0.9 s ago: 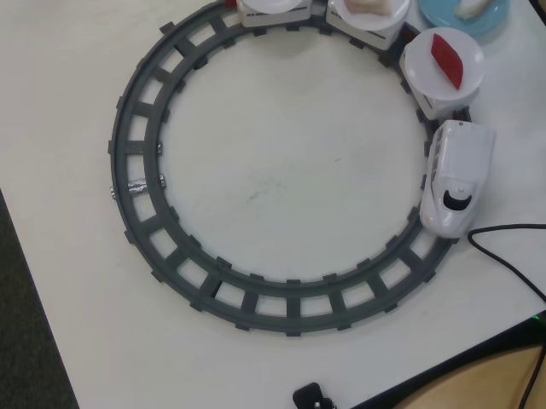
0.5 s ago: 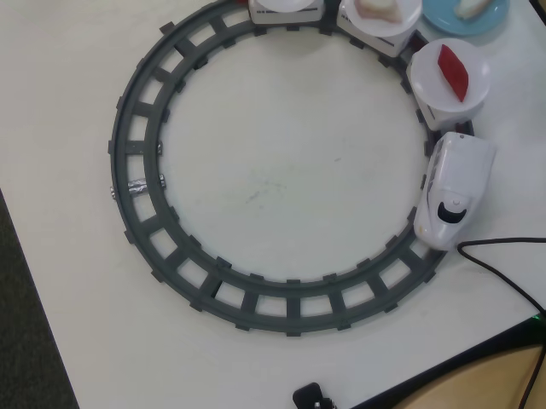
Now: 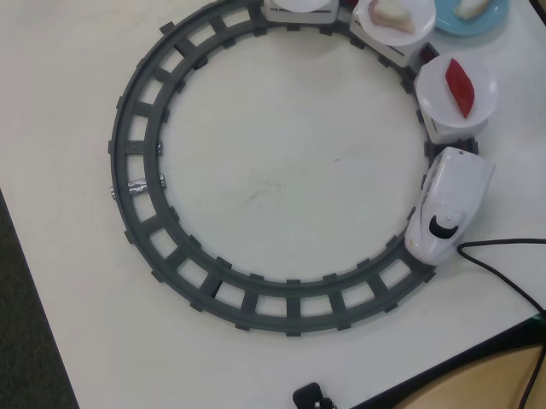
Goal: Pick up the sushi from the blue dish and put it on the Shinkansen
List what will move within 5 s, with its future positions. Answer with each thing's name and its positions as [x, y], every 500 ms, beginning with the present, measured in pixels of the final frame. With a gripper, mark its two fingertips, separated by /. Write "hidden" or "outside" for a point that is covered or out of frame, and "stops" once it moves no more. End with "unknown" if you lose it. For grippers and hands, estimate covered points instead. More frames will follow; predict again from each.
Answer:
shrimp sushi: [473, 5] [473, 5] [472, 5] [472, 6] [472, 9] hidden hidden hidden [472, 9] [446, 23] [427, 46]
white toy Shinkansen train with plate cars: [421, 107] [424, 118] [425, 127] [426, 136] [425, 146] [424, 157] [422, 167] [419, 178] [415, 189] [410, 201] [404, 213]
red tuna sushi: [460, 88] [465, 104] [467, 120] [469, 137] [468, 154] [465, 170] [460, 187] [454, 203] [446, 219] [436, 233] [424, 247]
pink and white sushi: [391, 15] [404, 26] [414, 37] [425, 49] [434, 61] [441, 74] [447, 89] [452, 105] [456, 120] [456, 135] [456, 152]
white robot gripper: outside outside outside [462, 0]/[464, 19] [463, 0]/[463, 21] outside outside outside [470, 0]/[479, 17] [449, 8]/[456, 32] [424, 30]/[434, 54]

